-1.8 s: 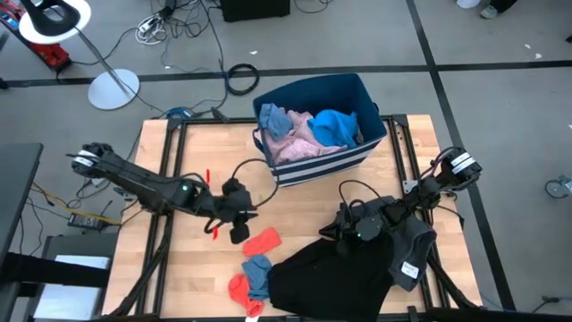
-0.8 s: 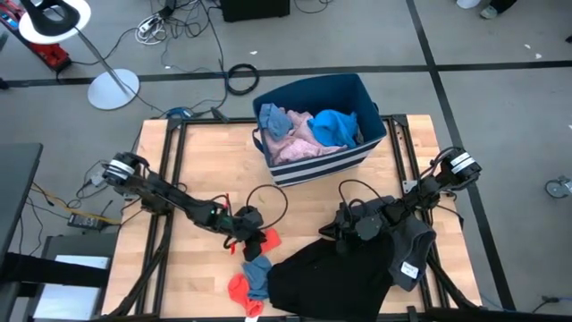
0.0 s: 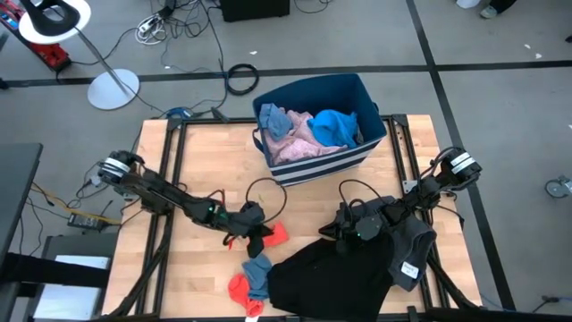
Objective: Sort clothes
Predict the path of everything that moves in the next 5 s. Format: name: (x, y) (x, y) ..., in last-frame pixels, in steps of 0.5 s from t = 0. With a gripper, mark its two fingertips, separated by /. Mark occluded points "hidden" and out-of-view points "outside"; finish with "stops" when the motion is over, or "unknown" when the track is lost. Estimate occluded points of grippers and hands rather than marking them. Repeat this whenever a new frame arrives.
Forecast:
red sock: (270, 236) (267, 218) (281, 182) (296, 146) (305, 137) (313, 134) (320, 132) stops
robot's left gripper: (273, 232)/(273, 232) (268, 215)/(268, 215) (273, 179)/(273, 179) (290, 141)/(290, 141) (316, 111)/(317, 112) (316, 108)/(321, 115) (309, 112)/(314, 119) (289, 146)/(292, 155) (277, 194)/(279, 204) (257, 239)/(259, 248) (253, 253)/(254, 262)

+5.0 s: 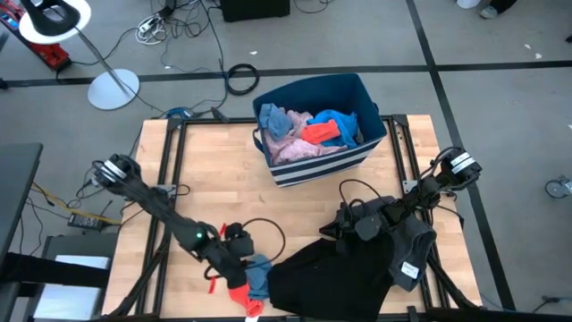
blue-gray sock: (257, 276) (258, 276) (261, 261) (259, 223) (270, 172) (291, 144) (314, 133) (328, 138) stops
robot's left gripper: (253, 253)/(254, 262) (255, 261)/(256, 270) (257, 250)/(257, 250) (253, 220)/(253, 220) (262, 170)/(263, 170) (283, 135)/(283, 135) (312, 125)/(313, 125) (321, 134)/(322, 138) (314, 125)/(318, 131) (292, 123)/(296, 131) (278, 170)/(280, 180)

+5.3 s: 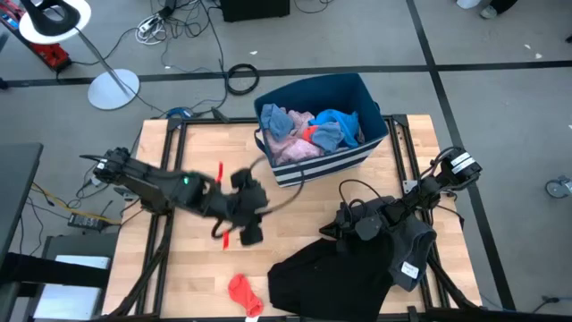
red sock with white tag: (245, 296) (246, 296) (246, 296) (247, 295) (246, 289) (249, 250) (253, 203) (257, 156) (286, 109) (306, 119) (305, 117)
robot's left gripper: (269, 200)/(271, 210) (260, 241)/(262, 251) (241, 267)/(243, 276) (237, 277)/(240, 285) (237, 273)/(240, 279) (234, 248)/(235, 248) (239, 202)/(239, 202) (250, 144)/(250, 144) (274, 96)/(274, 97) (298, 101)/(302, 106) (294, 101)/(298, 108)

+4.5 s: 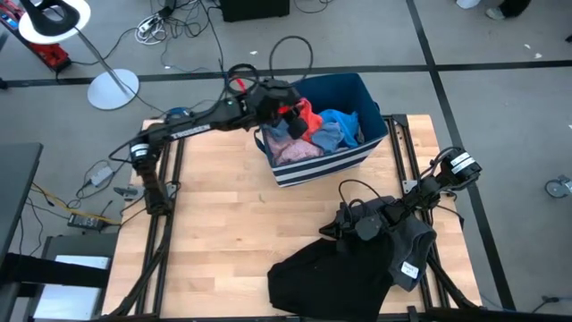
robot's left gripper: (298, 101)/(302, 106) (294, 101)/(298, 108) (277, 139)/(280, 148) (253, 168)/(256, 176) (247, 191)/(250, 199) (249, 203)/(250, 211) stops
robot's right gripper: (319, 232)/(320, 231) (320, 232)/(320, 231) (320, 232)/(320, 231) (320, 232)/(320, 231) (320, 232)/(320, 231) (319, 231)/(319, 230) (314, 229)/(314, 227) (319, 234)/(319, 233) (330, 257)/(330, 251) (329, 269)/(329, 254) (325, 275)/(324, 259)

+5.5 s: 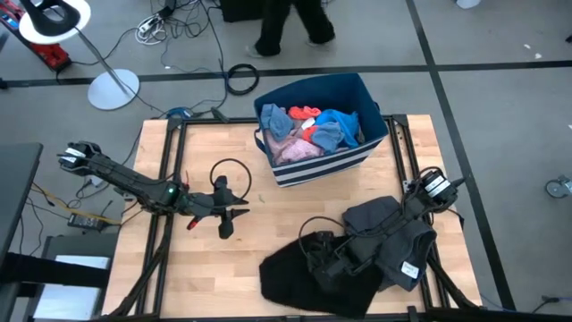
black garment: (322, 276) (320, 263) (318, 247) (310, 208) (318, 166) (332, 125) (335, 107) (327, 128) (325, 144) stops
robot's right gripper: (315, 264)/(315, 256) (313, 236)/(313, 235) (313, 204)/(313, 203) (308, 160)/(309, 159) (331, 94)/(331, 93) (369, 41)/(369, 40) (352, 27)/(353, 27) (336, 83)/(337, 82) (320, 120)/(321, 120) (323, 140)/(324, 140) (324, 129)/(326, 127)

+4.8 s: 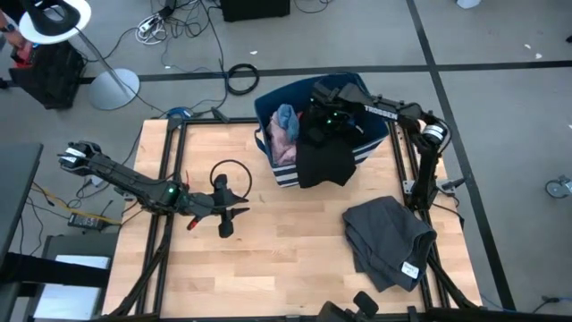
black garment: (327, 147) (326, 143) (326, 142) (326, 142) (326, 142) (324, 142) (322, 137) (320, 131) (318, 130) stops
robot's right gripper: (323, 137)/(324, 135) (326, 118)/(330, 114) (340, 119)/(345, 114) (357, 154)/(361, 149) (350, 172)/(354, 167) (330, 174)/(334, 169) (322, 160)/(323, 156) (311, 122)/(313, 119) (294, 103)/(296, 101) (292, 128)/(294, 127) (298, 144)/(300, 143)

